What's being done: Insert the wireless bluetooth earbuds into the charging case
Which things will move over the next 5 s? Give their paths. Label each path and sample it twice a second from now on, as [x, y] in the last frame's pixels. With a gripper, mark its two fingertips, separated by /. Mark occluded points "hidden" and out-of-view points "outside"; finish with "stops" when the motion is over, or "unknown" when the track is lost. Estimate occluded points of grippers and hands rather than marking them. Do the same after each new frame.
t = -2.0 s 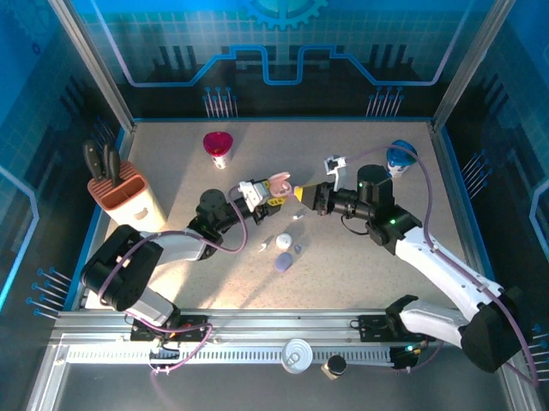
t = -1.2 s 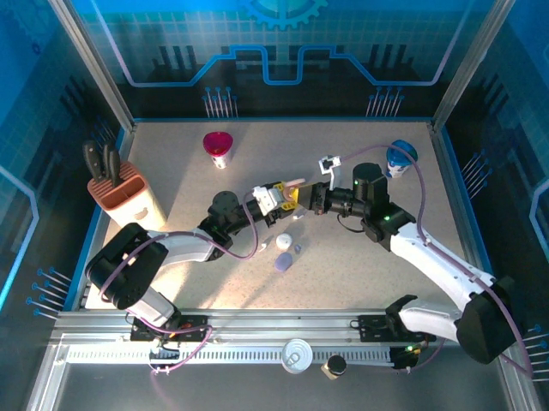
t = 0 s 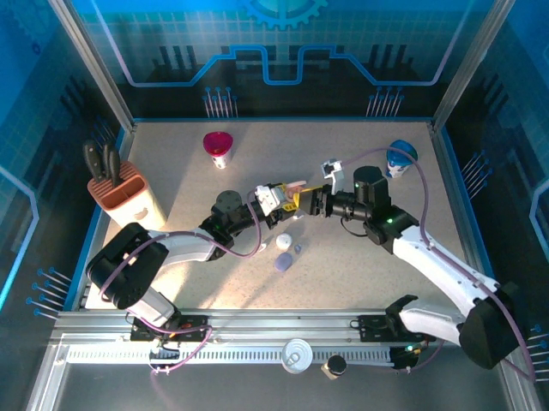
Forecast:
pink earbud charging case: [295, 191] [296, 193] [295, 191] [294, 188] [297, 189] [316, 197] stops
lavender earbud charging case: [283, 261] [283, 261] [283, 261] [283, 261] [283, 261] [283, 261] [283, 261] [283, 261] [285, 259] [287, 256] [289, 242]
robot's left gripper: [294, 191]/[299, 201] [294, 192]/[299, 202] [294, 189]/[299, 199] [295, 187]/[301, 197] [294, 184]/[302, 198] [279, 185]/[295, 212] [275, 220]/[293, 241] [270, 252]/[292, 268] [270, 258]/[288, 270] [276, 263]/[285, 269] [285, 243]/[292, 251]
robot's right gripper: [296, 196]/[302, 194] [301, 175]/[309, 171] [304, 184]/[315, 182] [299, 186]/[303, 190] [300, 186]/[301, 188] [321, 194]/[324, 196] [318, 197]/[322, 200] [318, 187]/[332, 193] [320, 185]/[334, 189] stops

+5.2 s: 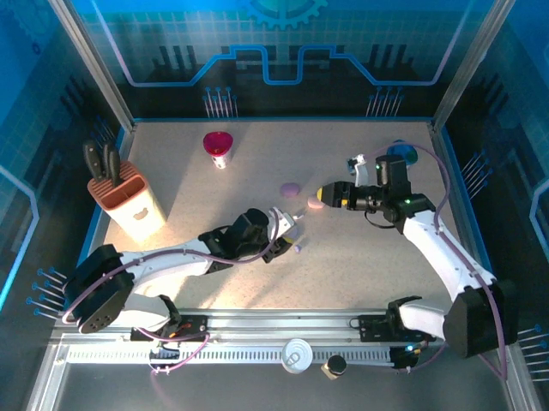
lavender earbud charging case: [290, 233] [299, 232] [299, 229] [299, 220] [300, 202] [303, 199] [304, 200] [305, 201] [306, 203] [305, 209] [304, 213]
robot's left gripper: [283, 232]/[289, 241] [295, 231]/[298, 241] [296, 230]/[299, 240] [284, 204]/[298, 231] [292, 193]/[305, 221] [302, 193]/[309, 214] [306, 195]/[311, 213] [307, 197]/[310, 212] [307, 200]/[310, 211] [307, 209]/[308, 220] [306, 212]/[307, 223]
robot's right gripper: [319, 194]/[331, 196] [304, 226]/[314, 225] [304, 231]/[307, 231] [305, 218]/[306, 219] [310, 201]/[309, 204] [313, 198]/[311, 202] [313, 200]/[311, 203] [313, 200]/[311, 203] [322, 196]/[318, 206] [310, 208]/[322, 191] [303, 222]/[318, 195]

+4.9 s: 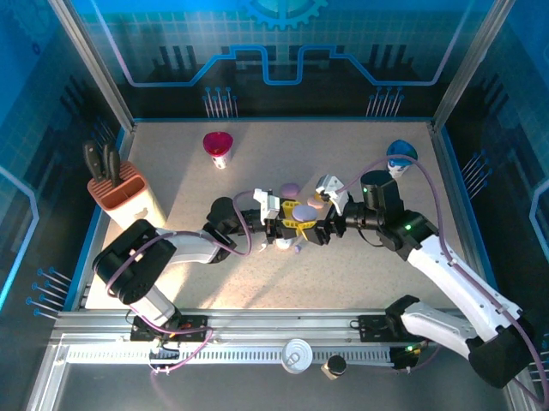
lavender earbud charging case: [305, 213] [301, 213] [295, 211] [291, 213] [288, 214] [288, 214] [288, 214] [288, 215] [289, 215] [288, 211] [287, 210]
robot's left gripper: [307, 212]/[308, 222] [305, 215]/[306, 226] [299, 212]/[300, 224] [291, 216]/[292, 227] [290, 216]/[291, 227] [290, 216]/[291, 227] [290, 216]/[291, 228] [290, 216]/[292, 228] [291, 217]/[292, 228] [288, 213]/[290, 224] [287, 213]/[290, 223]
robot's right gripper: [302, 225]/[316, 198] [312, 205]/[330, 184] [325, 196]/[343, 180] [331, 190]/[349, 193] [322, 179]/[336, 183] [320, 184]/[331, 189] [322, 189]/[330, 192] [323, 193]/[331, 196] [328, 196]/[331, 197] stops

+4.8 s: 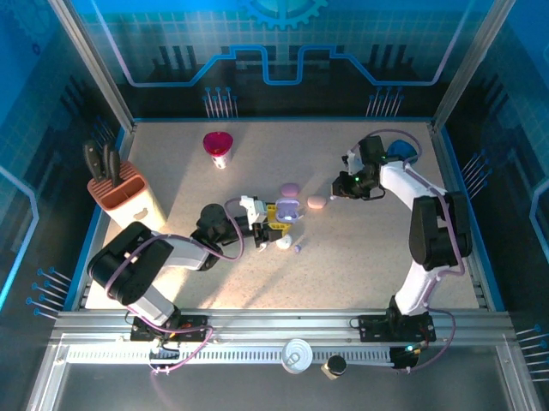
lavender earbud charging case: [287, 211] [287, 208] [287, 206] [287, 206] [288, 206] [288, 206] [288, 205] [284, 203] [279, 200] [275, 199] [274, 199]
lavender wireless earbud: [333, 197] [323, 202] [311, 208] [297, 213] [294, 212] [293, 212] [293, 211] [288, 207] [284, 204] [280, 203] [279, 204]
robot's left gripper: [288, 212]/[291, 223] [287, 210]/[291, 220] [287, 209]/[291, 219] [287, 209]/[291, 218] [288, 209]/[292, 219] [288, 209]/[292, 218] [288, 209]/[292, 218] [288, 207]/[292, 216] [281, 203]/[285, 212] [275, 201]/[280, 210] [274, 203]/[279, 212]
robot's right gripper: [334, 194]/[337, 194] [324, 198]/[327, 198] [310, 202]/[313, 200] [297, 209]/[300, 207] [296, 207]/[299, 204] [295, 206]/[298, 203] [293, 210]/[298, 205] [302, 204]/[315, 195] [312, 226]/[324, 227] [290, 235]/[302, 236] [285, 239]/[295, 239]

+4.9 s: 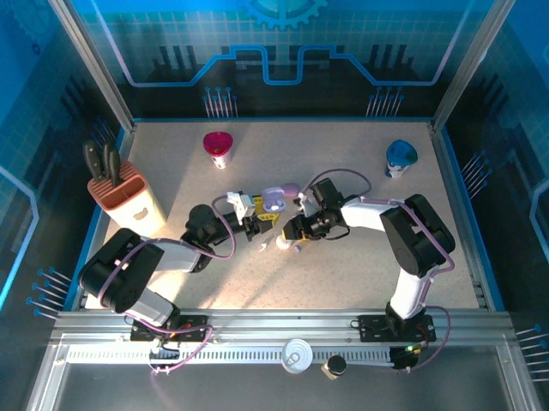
lavender wireless earbud: [298, 249] hidden hidden hidden [295, 252] [298, 237] [302, 218] hidden hidden hidden [270, 209]
robot's right gripper: [285, 238]/[295, 238] [292, 252]/[302, 253] [291, 254]/[300, 254] [293, 251]/[300, 251] [294, 250]/[297, 251] [303, 237]/[306, 237] [300, 206]/[302, 205] [278, 202]/[280, 201] [272, 207]/[274, 206] [267, 208]/[276, 205] [281, 191]/[293, 188]

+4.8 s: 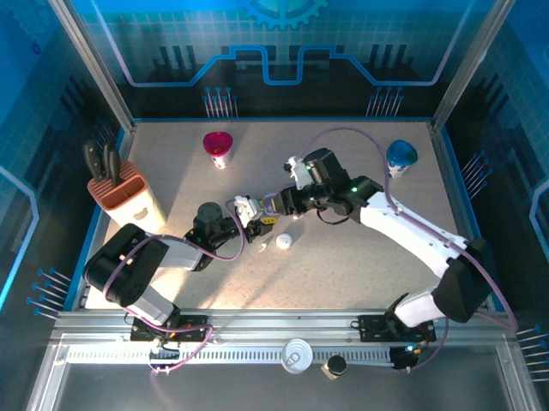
lavender earbud charging case: [274, 204] [274, 202] [274, 201] [276, 200] [287, 205] [298, 209] [313, 217] [336, 236] hidden hidden hidden
robot's left gripper: [272, 207]/[277, 216] [271, 209]/[276, 219] [271, 206]/[276, 214] [272, 198]/[278, 207] [275, 199]/[279, 207] [273, 194]/[282, 213] [275, 201]/[285, 227] [274, 209]/[284, 234] [250, 195]/[271, 208] [238, 190]/[259, 197] [238, 190]/[260, 197]
robot's right gripper: [276, 203]/[287, 199] [277, 190]/[289, 187] [280, 207]/[294, 202] [286, 200]/[299, 202] [276, 197]/[281, 201] [279, 200]/[281, 201] [323, 217]/[326, 219] [336, 231]/[347, 238] [296, 231]/[312, 215] [282, 256]/[284, 232] [282, 252]/[283, 232]

